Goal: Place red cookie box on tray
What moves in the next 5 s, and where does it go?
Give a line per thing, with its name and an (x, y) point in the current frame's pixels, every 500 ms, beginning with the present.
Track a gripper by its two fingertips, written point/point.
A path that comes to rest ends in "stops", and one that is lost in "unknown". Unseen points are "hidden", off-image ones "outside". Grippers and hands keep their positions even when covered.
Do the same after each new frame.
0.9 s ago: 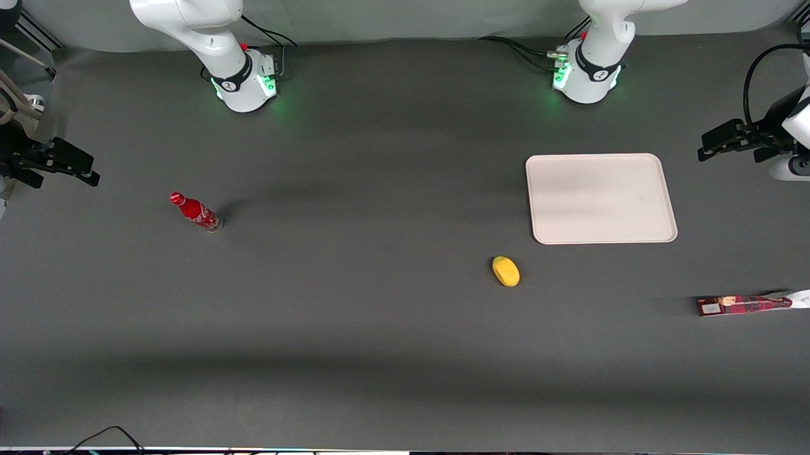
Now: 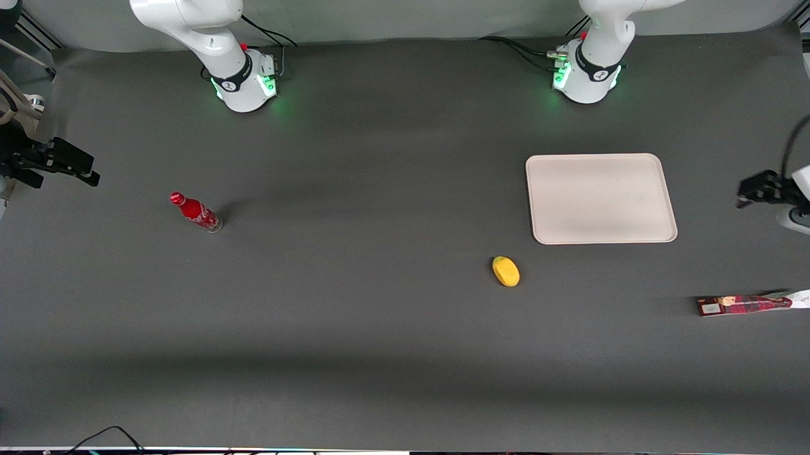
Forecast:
red cookie box: (756, 303) (756, 303) (756, 303) (757, 306) (760, 312) (785, 305) (807, 277) (781, 216) (722, 178) (679, 186) (662, 188)
gripper: (739, 205)/(793, 222) (800, 246)/outside (773, 284)/(795, 322) (760, 292)/(778, 329) (758, 307)/(767, 323) (771, 313)/(772, 315) outside (783, 204)/(786, 204) (720, 178)/(722, 178) (673, 189)/(675, 189) (658, 189)/(661, 188)

